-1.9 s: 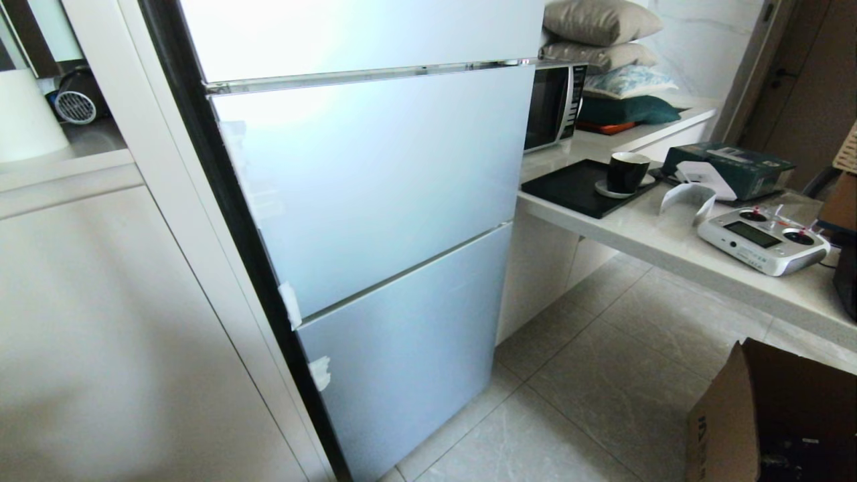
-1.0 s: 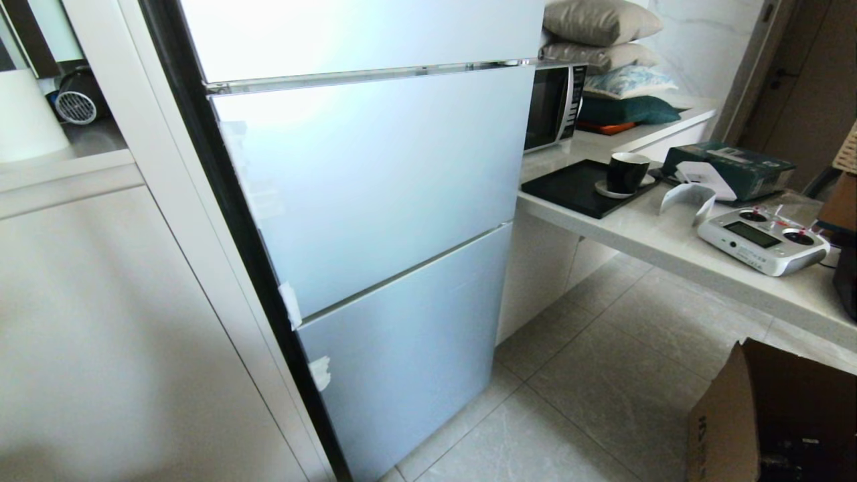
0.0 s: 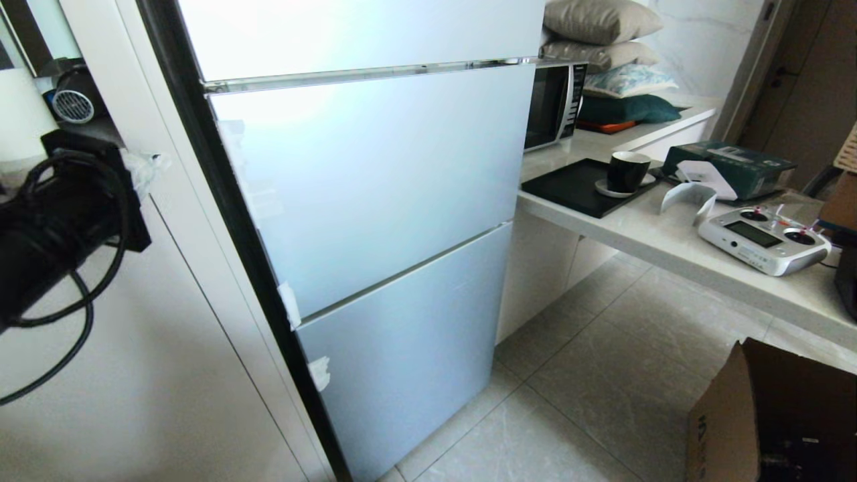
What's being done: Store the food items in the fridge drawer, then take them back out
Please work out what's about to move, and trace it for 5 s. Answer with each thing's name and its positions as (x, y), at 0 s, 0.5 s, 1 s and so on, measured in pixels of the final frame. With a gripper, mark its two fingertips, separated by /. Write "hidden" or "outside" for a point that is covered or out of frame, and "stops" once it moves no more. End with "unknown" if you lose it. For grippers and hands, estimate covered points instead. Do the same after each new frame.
silver fridge door: (394, 179) (394, 179) (394, 179) (394, 179) (394, 180) (398, 182) (403, 185) (421, 195) (504, 233) (631, 226) (661, 202)
robot's left gripper: (160, 149)/(160, 146) (180, 123)/(180, 121) (204, 137)/(204, 135) (220, 143)/(221, 140) (235, 150)/(235, 147) (258, 159)/(258, 157) (264, 166)/(265, 164) (294, 180)/(295, 178) (335, 213)/(335, 210) (241, 165)/(242, 162) outside

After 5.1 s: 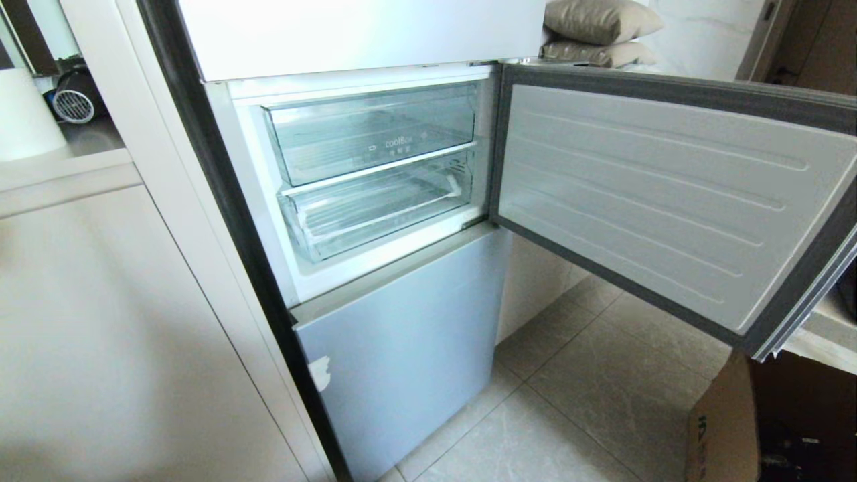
robot's right gripper: outside outside outside outside (798, 243)/(800, 243) (818, 222)/(820, 222) (816, 259)/(818, 260) outside outside outside outside

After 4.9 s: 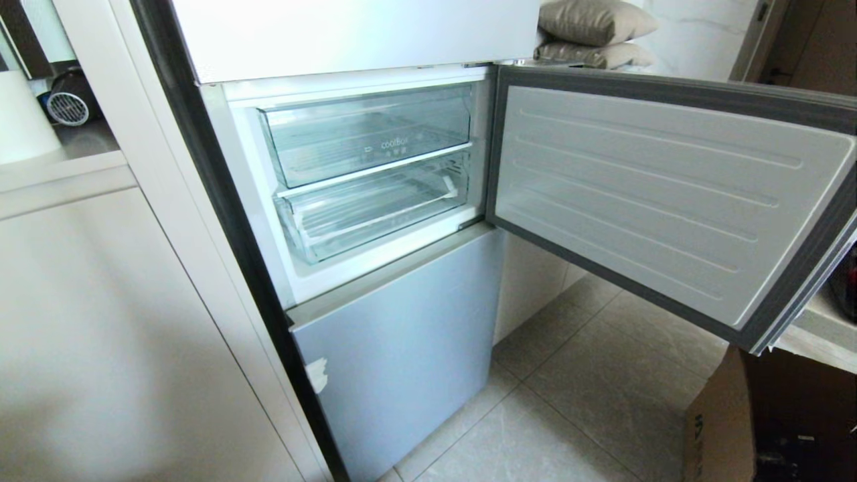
silver fridge door: (660, 198) (747, 210) (818, 223) (849, 282) (852, 287) (852, 282) hidden hidden hidden hidden hidden
clear plastic fridge drawer: (375, 202) (485, 203) (617, 212) (710, 225) (720, 226) stops
robot's right gripper: outside outside outside outside outside (723, 306)/(766, 301) (640, 225)/(690, 223) (617, 226)/(667, 227) (610, 214)/(662, 217) (599, 215)/(651, 217) (599, 213)/(652, 215)

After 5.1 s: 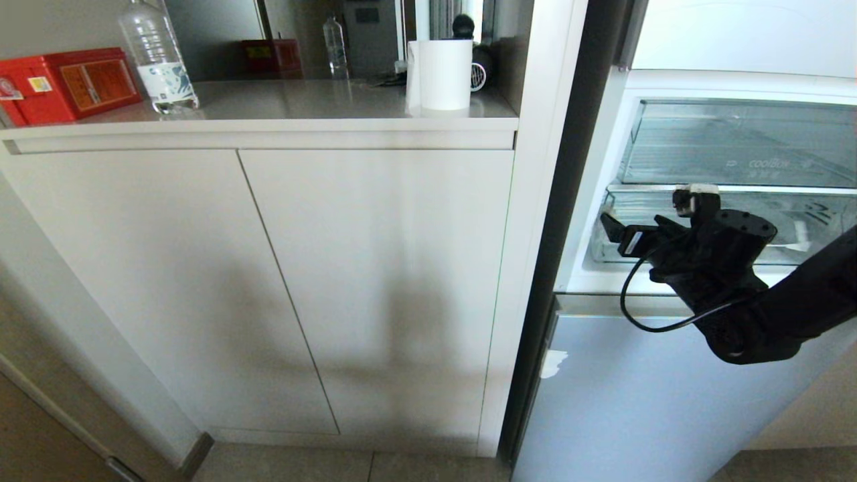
clear plastic fridge drawer: (720, 226) (720, 226) (720, 226) (720, 226) (721, 227) (729, 236) (742, 252) (749, 260) stops
robot's right gripper: (600, 211)/(652, 214) (595, 210)/(647, 212) (594, 208)/(639, 210) (588, 205)/(604, 205) (592, 210)/(593, 210) (613, 221)/(614, 221) (626, 255)/(635, 254) (639, 282)/(682, 279) (717, 295)/(787, 295) (780, 213)/outside (727, 225)/(807, 224)

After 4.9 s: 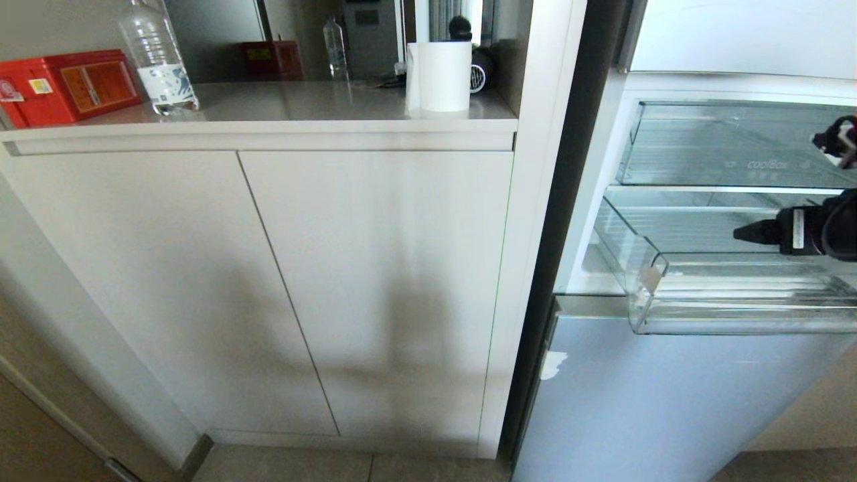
clear plastic fridge drawer: (750, 261) (750, 261) (755, 269) (761, 277) (762, 278) (762, 278) (762, 278) (762, 278) (762, 278) (760, 278) (679, 260)
robot's right gripper: (731, 227)/(812, 226) (714, 242)/(788, 242) (732, 264)/(808, 269) (763, 268)/(844, 278) (788, 229)/outside outside outside outside outside outside outside

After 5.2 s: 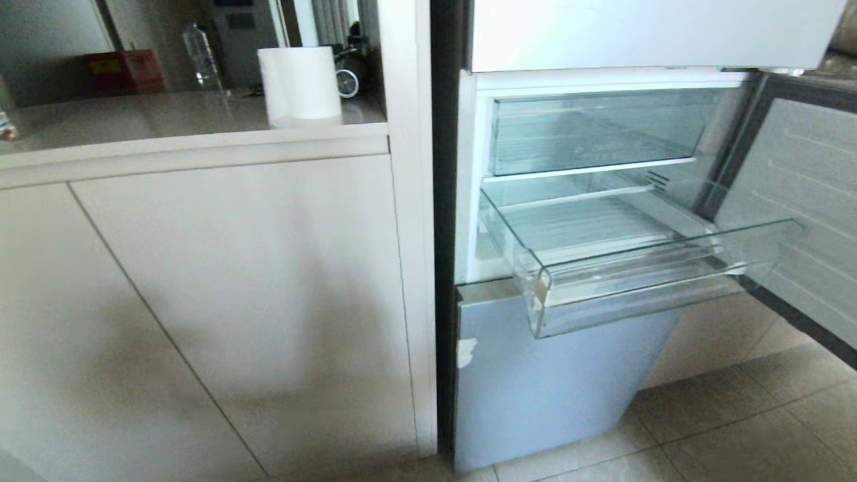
silver fridge door: (811, 209) (731, 206) (712, 204) (702, 202) stops
clear plastic fridge drawer: (621, 248) (487, 234) (469, 232) stops

